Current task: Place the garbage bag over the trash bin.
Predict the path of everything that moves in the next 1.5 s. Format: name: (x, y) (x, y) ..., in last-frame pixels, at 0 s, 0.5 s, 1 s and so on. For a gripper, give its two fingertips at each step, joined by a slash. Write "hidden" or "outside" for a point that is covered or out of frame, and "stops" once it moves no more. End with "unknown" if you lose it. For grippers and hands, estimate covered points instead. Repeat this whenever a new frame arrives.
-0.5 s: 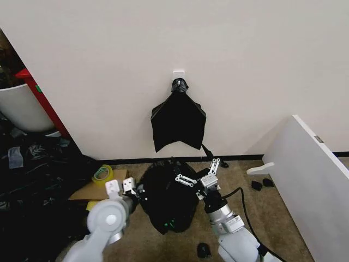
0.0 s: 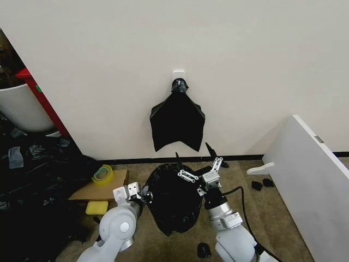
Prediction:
robot's left gripper: (145, 195)/(151, 192) (120, 173)/(138, 167) (115, 148)/(139, 148) (109, 151)/(130, 149)
robot's right gripper: (204, 144)/(178, 154) (227, 141)/(201, 145) (254, 135)/(229, 140) (261, 149)/(238, 153)

